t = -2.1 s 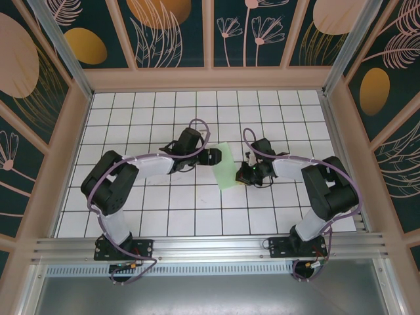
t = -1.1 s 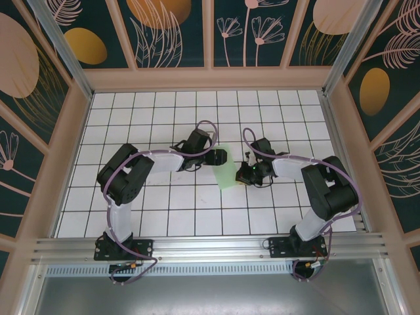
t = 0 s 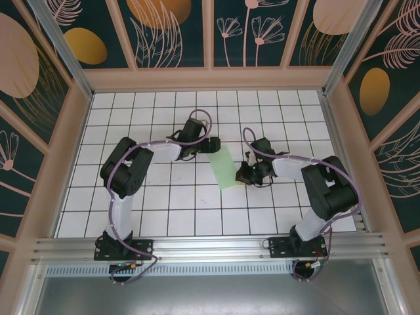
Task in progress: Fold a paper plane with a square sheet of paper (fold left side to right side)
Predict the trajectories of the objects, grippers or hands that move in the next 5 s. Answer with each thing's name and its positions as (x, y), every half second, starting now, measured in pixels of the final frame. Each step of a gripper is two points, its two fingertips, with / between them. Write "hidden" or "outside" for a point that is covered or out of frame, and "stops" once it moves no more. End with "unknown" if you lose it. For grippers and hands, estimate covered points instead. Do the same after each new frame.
robot's left gripper: (201, 144)/(217, 144) (193, 146)/(208, 144) (196, 164)/(210, 161) (198, 164)/(211, 161) (198, 164)/(211, 161) (197, 164)/(211, 161) (199, 165)/(212, 163) (210, 171)/(221, 170) (213, 175)/(224, 173) (213, 179)/(224, 177) (213, 179)/(224, 177)
robot's right gripper: (237, 180)/(238, 180) (238, 170)/(241, 171) (232, 158)/(241, 160) (231, 168)/(244, 171) (230, 170)/(243, 172) (224, 175)/(238, 177) (223, 178)/(236, 181) (232, 156)/(241, 157) (225, 147)/(236, 148) (220, 146)/(231, 147) (220, 147)/(230, 147)

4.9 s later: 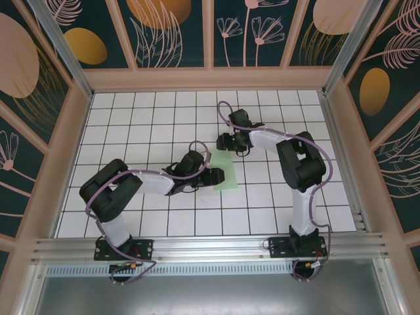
robot's right gripper: (220, 146)/(230, 147) (218, 150)/(228, 151) (219, 150)/(230, 151) (217, 151)/(228, 151) (219, 154)/(230, 155) (216, 159)/(227, 160) (216, 156)/(227, 158) (218, 156)/(228, 157) (217, 151)/(228, 151) (220, 156)/(229, 157) (222, 154)/(231, 155)

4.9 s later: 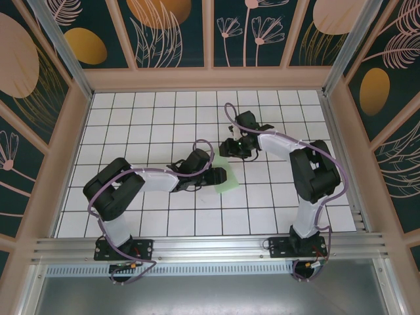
robot's left gripper: (214, 178)/(225, 177) (211, 177)/(223, 175) (193, 154)/(207, 151) (201, 152)/(214, 149) (198, 150)/(212, 147) (196, 151)/(211, 148) (204, 154)/(215, 152) (205, 158)/(216, 156) stops
robot's right gripper: (222, 154)/(231, 155) (224, 153)/(235, 154) (234, 165)/(245, 168) (229, 172)/(245, 176) (222, 179)/(243, 182) (215, 186)/(236, 187) (219, 173)/(239, 177) (220, 173)/(239, 177) (220, 174)/(237, 179) (220, 176)/(237, 181) (220, 178)/(236, 182)

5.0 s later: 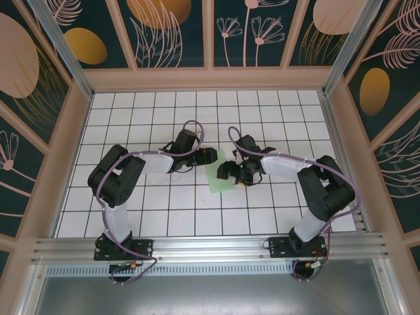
robot's left gripper: (204, 158)/(215, 156) (204, 158)/(215, 156) (204, 158)/(215, 156) (204, 158)/(215, 156) (204, 158)/(215, 156) (204, 158)/(215, 156) (204, 158)/(215, 156) (204, 158)/(215, 156) (204, 158)/(215, 156) (203, 159)/(214, 157) (199, 165)/(209, 162)
robot's right gripper: (220, 178)/(236, 182) (219, 178)/(235, 182) (218, 178)/(234, 182) (216, 178)/(232, 182) (215, 174)/(232, 178) (214, 178)/(232, 180) (214, 180)/(234, 183) (211, 182)/(230, 185) (207, 179)/(226, 183) (212, 175)/(231, 179) (219, 173)/(238, 178)

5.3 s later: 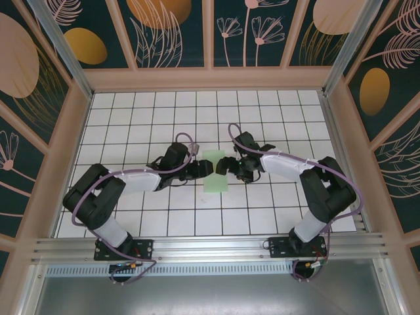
robot's left gripper: (204, 171)/(213, 169) (205, 175)/(213, 173) (204, 177)/(212, 175) (204, 177)/(211, 175) (204, 177)/(211, 175) (205, 177)/(211, 175) (205, 177)/(211, 175) (205, 177)/(211, 175) (205, 176)/(211, 175) (203, 182)/(210, 180) (205, 189)/(211, 188)
robot's right gripper: (220, 173)/(238, 178) (220, 173)/(237, 178) (218, 172)/(233, 176) (217, 173)/(230, 177) (215, 172)/(229, 176) (215, 173)/(228, 177) (215, 172)/(227, 176) (215, 172)/(227, 176) (218, 162)/(230, 166) (217, 159)/(230, 163) (210, 150)/(227, 151)

